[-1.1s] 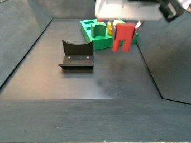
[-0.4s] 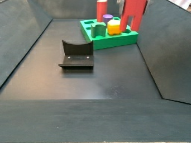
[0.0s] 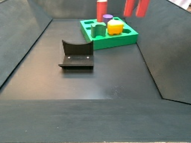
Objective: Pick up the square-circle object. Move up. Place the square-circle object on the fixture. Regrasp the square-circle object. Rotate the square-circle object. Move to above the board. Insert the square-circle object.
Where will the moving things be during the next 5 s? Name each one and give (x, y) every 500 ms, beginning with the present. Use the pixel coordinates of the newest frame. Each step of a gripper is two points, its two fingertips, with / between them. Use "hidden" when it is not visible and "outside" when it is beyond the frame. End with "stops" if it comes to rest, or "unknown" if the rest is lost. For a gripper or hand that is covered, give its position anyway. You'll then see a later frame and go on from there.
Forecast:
red two-pronged square-circle piece: (139, 1) hidden hidden hidden hidden hidden hidden (119, 0) (116, 1) (115, 4) (114, 6)
gripper: outside outside outside outside outside outside outside outside outside (110, 4)/(117, 3) (115, 7)/(121, 6)

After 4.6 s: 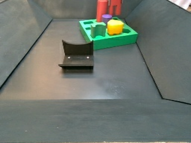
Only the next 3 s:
red two-pronged square-circle piece: (115, 4) (114, 6) (113, 8) (112, 9) (111, 9) (112, 10) (112, 11)
tall red cylinder peg: (102, 11) (100, 11) (99, 11) stops
gripper: (111, 4)/(118, 3) (114, 8)/(120, 7) (110, 10)/(116, 9) (108, 10)/(114, 9) (107, 9)/(113, 8) (108, 11)/(114, 10) (108, 11)/(114, 10)

